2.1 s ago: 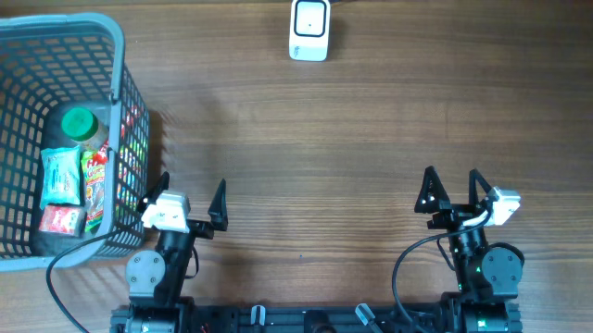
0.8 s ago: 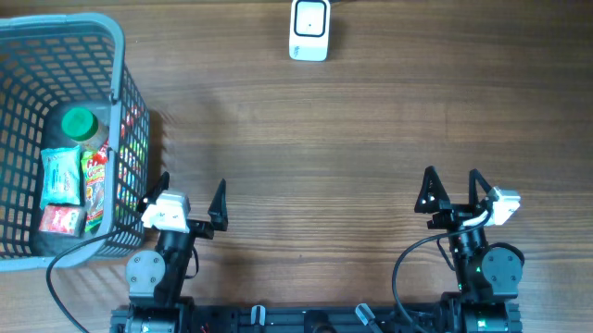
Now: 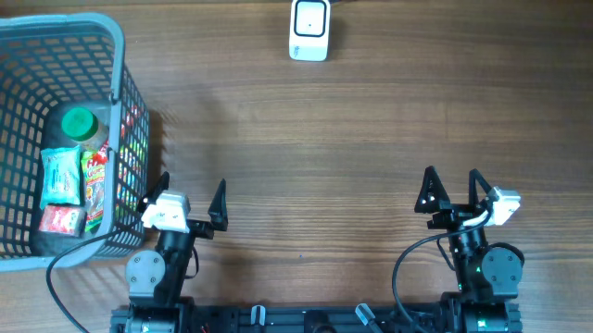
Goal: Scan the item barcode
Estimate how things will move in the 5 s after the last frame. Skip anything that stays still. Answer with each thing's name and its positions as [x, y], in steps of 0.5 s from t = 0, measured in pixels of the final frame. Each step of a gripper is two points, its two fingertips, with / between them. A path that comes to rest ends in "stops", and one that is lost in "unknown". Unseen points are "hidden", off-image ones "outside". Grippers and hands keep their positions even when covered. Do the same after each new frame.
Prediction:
robot's left gripper: [170, 173]/[219, 180] [170, 173]/[219, 180] [169, 173]/[219, 180] [178, 163]/[229, 181] [177, 133]/[227, 139] [167, 120]/[219, 122] [142, 134]/[199, 131] [47, 104]/[117, 77] outside/[22, 95] [13, 144]/[40, 95] [38, 149]/[63, 106]

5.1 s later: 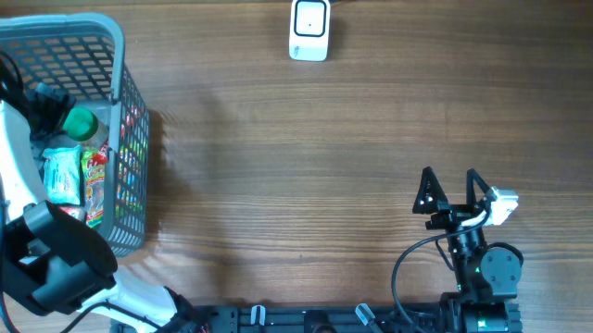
robot's left gripper: [42, 152]/[65, 110] [50, 151]/[70, 109] [58, 135]/[83, 97] [68, 126]/[98, 91] [65, 131]/[96, 98] [74, 141]/[104, 107] [55, 144]/[82, 107] [53, 140]/[80, 104] [64, 143]/[88, 108] [52, 111]/[95, 90] [30, 97]/[81, 93]

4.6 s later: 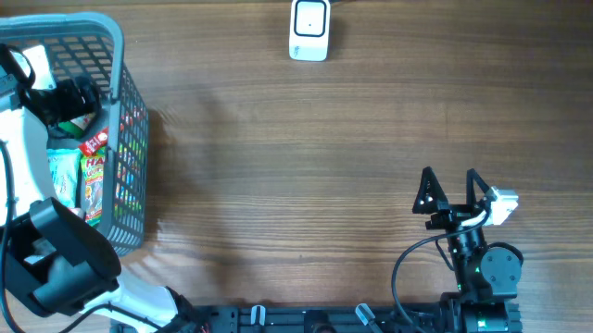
robot's left gripper: [48, 107]/[95, 93] [38, 105]/[86, 102] [75, 128]/[114, 121] [87, 140]/[118, 118] [48, 122]/[86, 98] [64, 137]/[96, 109] [70, 138]/[92, 119] outside/[25, 60] [31, 124]/[68, 94] [50, 119]/[86, 91] [53, 126]/[86, 98]

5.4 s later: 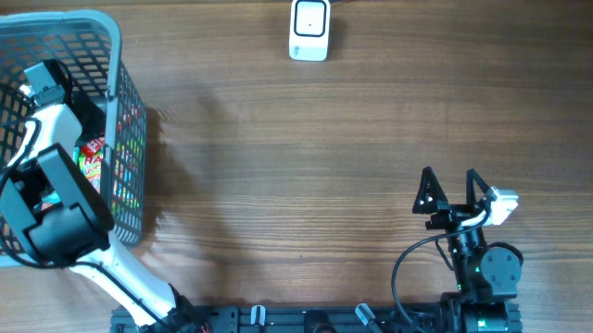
green Haribo candy bag: [106, 181] [106, 181] [106, 181] [106, 181] [106, 181] hidden [106, 181] [107, 173] [107, 162] [107, 156] [107, 156]
red stick sachet: [110, 130] [110, 130] [110, 130] [110, 130] [110, 130] hidden [110, 130] [108, 129] [106, 124] [105, 117] [105, 117]
robot's left gripper: [67, 130]/[86, 113] [5, 89]/[32, 65] [265, 88]/[295, 89] [339, 154]/[366, 162] [324, 142]/[367, 154] [41, 133]/[73, 81] [95, 212]/[103, 165] [117, 208]/[121, 165] [94, 153]/[94, 152] [1, 134]/[22, 86] [72, 178]/[108, 147]

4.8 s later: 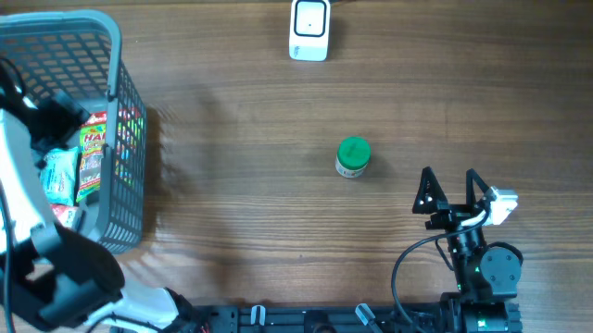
green Haribo candy bag: [107, 156] [107, 156] [108, 154] [92, 85] [293, 96] [298, 154] stops
robot's left gripper: [47, 158]/[84, 122] [90, 187]/[126, 160] [111, 180]/[111, 179] [45, 84]/[45, 84] [282, 123]/[283, 123] [267, 163]/[308, 152] [280, 126]/[289, 123] [21, 143]/[61, 87] [37, 182]/[66, 140] [24, 181]/[77, 167] [45, 179]/[92, 170]

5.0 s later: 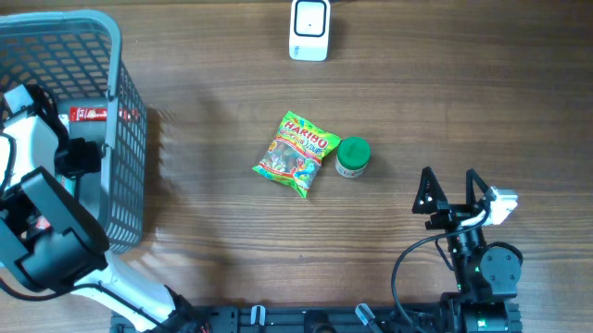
teal wipes packet: [57, 177] [70, 176] [69, 28] [238, 128] [245, 140] [248, 144] stops
robot's left gripper: [45, 179]/[92, 170] [80, 169]/[80, 169] [83, 19]/[83, 19] [240, 114]/[240, 114] [208, 123]/[255, 115] [32, 150]/[59, 90] [83, 217]/[51, 180] [80, 225]/[46, 193] [81, 234]/[48, 204] [74, 237]/[53, 223] [7, 167]/[4, 163]

